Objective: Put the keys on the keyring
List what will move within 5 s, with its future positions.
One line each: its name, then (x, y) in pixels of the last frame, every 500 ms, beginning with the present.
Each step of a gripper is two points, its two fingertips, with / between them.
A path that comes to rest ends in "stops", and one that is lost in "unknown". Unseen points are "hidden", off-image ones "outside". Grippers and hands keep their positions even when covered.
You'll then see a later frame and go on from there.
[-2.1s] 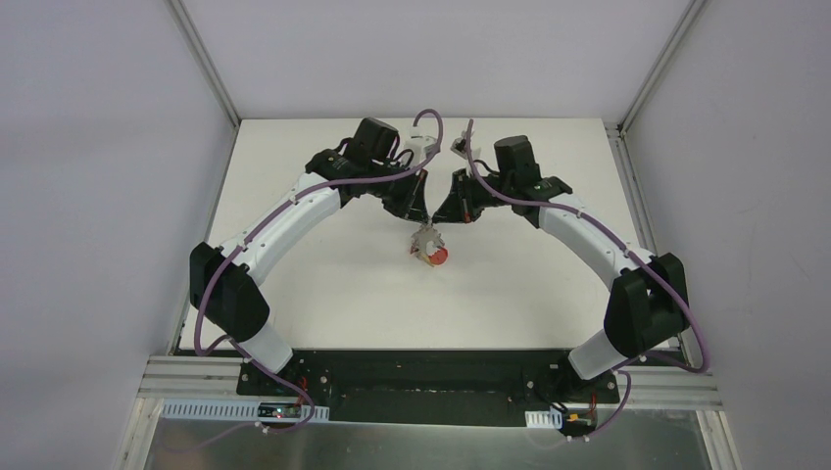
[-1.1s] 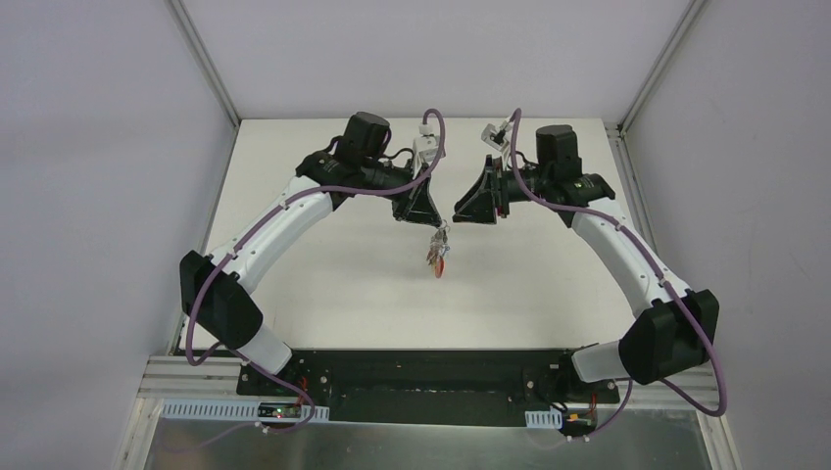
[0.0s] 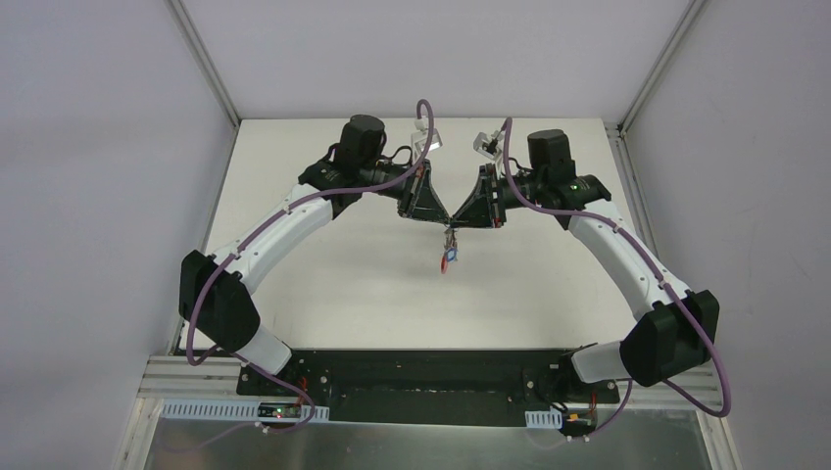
robot's left gripper: (451, 217)/(451, 218) (445, 217)/(447, 224) (441, 212)/(443, 220) (448, 220)/(448, 225) (450, 225)/(450, 226) (453, 214)/(453, 214) (460, 205)/(460, 205) (460, 204)/(460, 204) (460, 203)/(460, 204) (453, 212)/(454, 215) (446, 213)/(447, 221)
robot's right gripper: (450, 224)/(450, 223) (449, 224)/(449, 224) (448, 228)/(448, 228) (448, 229)/(448, 229) (448, 231)/(448, 231) (462, 217)/(464, 212) (462, 212)/(464, 206) (463, 213)/(464, 212) (463, 211)/(463, 211) (459, 218)/(459, 218) (454, 227)/(454, 227)

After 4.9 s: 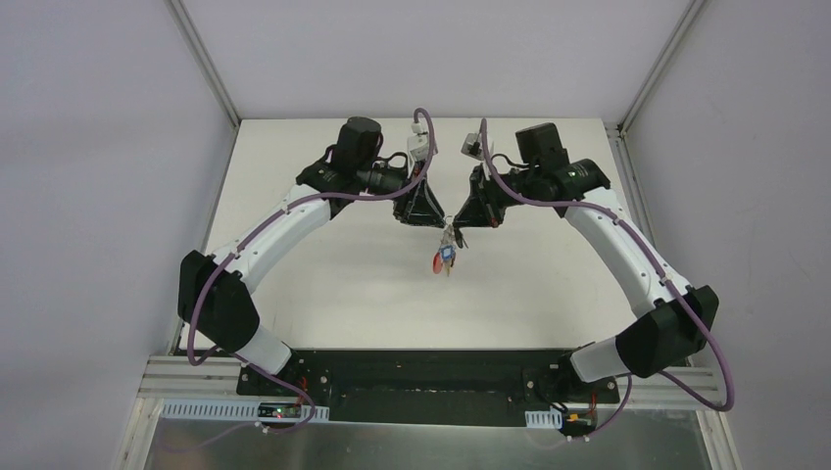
robot's left gripper: (446, 214)/(447, 222) (450, 219)/(450, 228) (452, 227)/(452, 231) (452, 229)/(452, 229) (457, 223)/(457, 223) (462, 217)/(462, 217) (462, 214)/(462, 215) (462, 208)/(462, 208) stops
robot's right gripper: (454, 223)/(454, 223) (452, 231)/(452, 231) (451, 234)/(451, 234) (451, 235)/(451, 235) (460, 231)/(461, 227) (463, 225)/(464, 224) (464, 226)/(465, 225) (464, 229)/(465, 224) (467, 218)/(468, 212) (463, 217)/(464, 213) (462, 216)/(462, 216)

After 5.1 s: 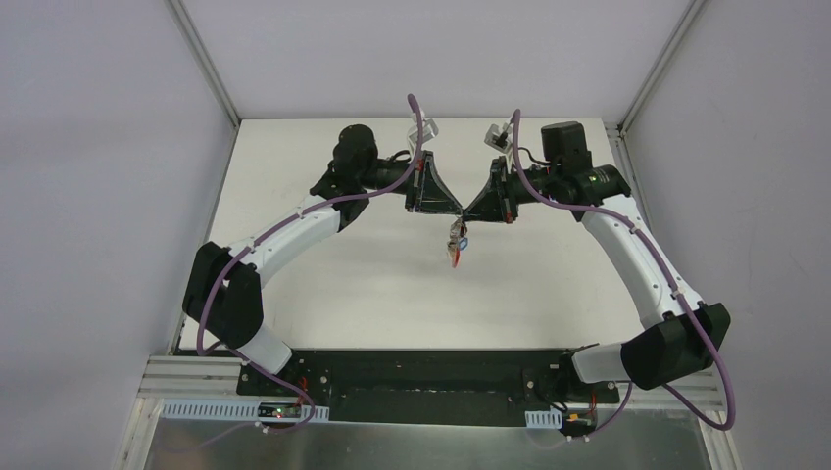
robot's left gripper: (463, 207)/(463, 208) (455, 212)/(456, 218) (453, 217)/(454, 224) (452, 223)/(452, 229) (456, 223)/(456, 227) (457, 225)/(457, 225) (462, 204)/(462, 204) stops
robot's right gripper: (462, 217)/(462, 217) (457, 223)/(457, 223) (456, 231)/(456, 231) (455, 231)/(455, 231) (455, 232)/(455, 232) (455, 233)/(455, 233) (467, 222)/(469, 218) (469, 220)/(471, 214) (469, 214)/(470, 210) (465, 219)/(465, 219) (463, 221)/(464, 217)

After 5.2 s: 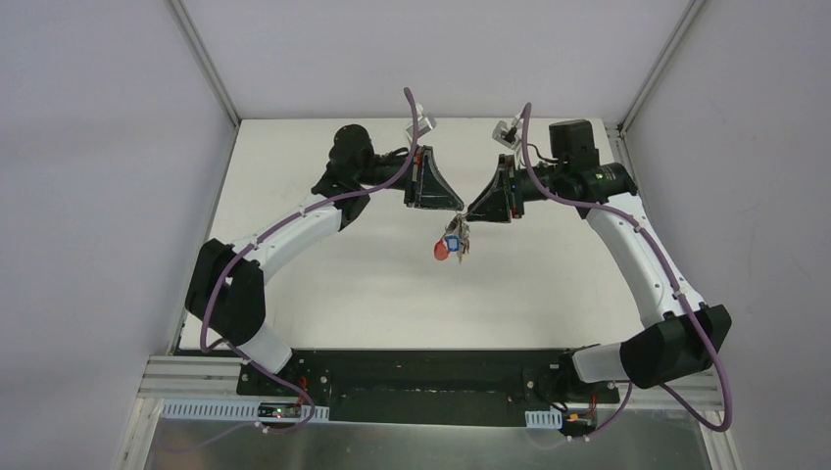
metal keyring with keys and coloured tags: (453, 239) (452, 240) (454, 236) (452, 238) (446, 248) (447, 253) (445, 261) (445, 261) (445, 255) (448, 242) (457, 237)
robot's left gripper: (464, 203)/(464, 203) (464, 204)/(464, 204) (464, 202)/(464, 202) (464, 203)/(464, 203) (454, 209)/(455, 215) (452, 221)/(453, 227) (454, 221)/(454, 225) (456, 222)/(457, 225) (456, 223)/(456, 224) (457, 208)/(457, 208) (461, 197)/(461, 198)
robot's right gripper: (467, 217)/(468, 212) (466, 212)/(467, 208) (463, 215)/(463, 212) (462, 214)/(462, 214) (456, 228)/(456, 228) (455, 232)/(455, 232) (455, 233)/(455, 233) (454, 233)/(454, 233) (454, 233)/(454, 233) (467, 216)/(469, 213) (465, 211)/(467, 204)

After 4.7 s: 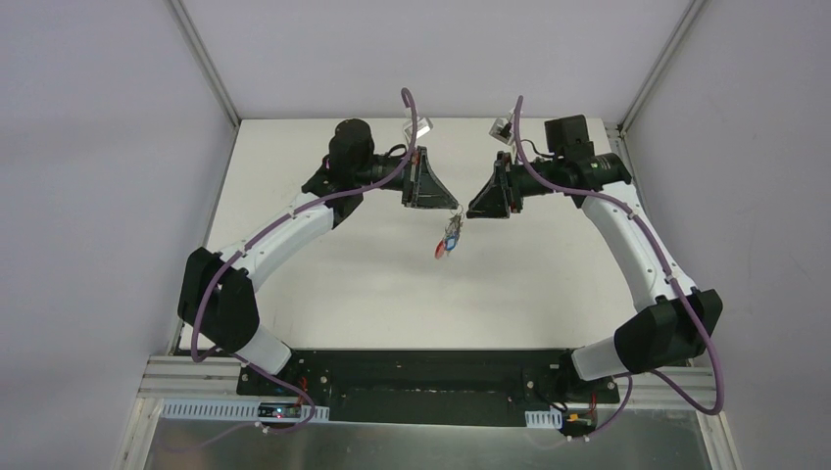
robot's right gripper: (467, 213)/(469, 208) (464, 208)/(466, 202) (463, 210)/(463, 206) (462, 206)/(462, 206) (460, 210)/(460, 210) (457, 222)/(457, 222) stops

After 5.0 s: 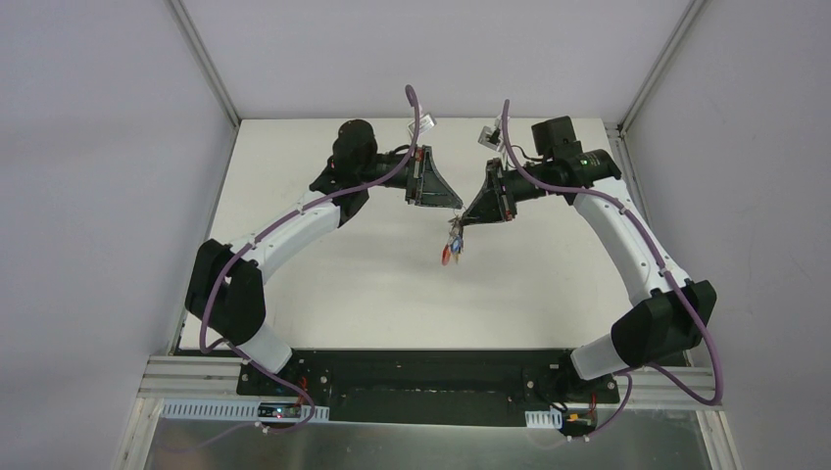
robot's left gripper: (463, 201)/(463, 201) (463, 202)/(463, 202) (463, 201)/(463, 201) (464, 201)/(464, 201) (455, 207)/(456, 211) (454, 212)/(455, 216) (458, 216)/(458, 217) (458, 217)/(458, 217) (463, 200)/(463, 200) stops
robot's right gripper: (462, 221)/(462, 220) (465, 213)/(466, 210) (463, 217)/(464, 213) (462, 214)/(462, 214) (458, 221)/(458, 221) (458, 226)/(458, 226) (458, 226)/(458, 226) (457, 226)/(457, 226) (468, 218)/(470, 215) (467, 218)/(468, 215) (469, 212)/(471, 206)

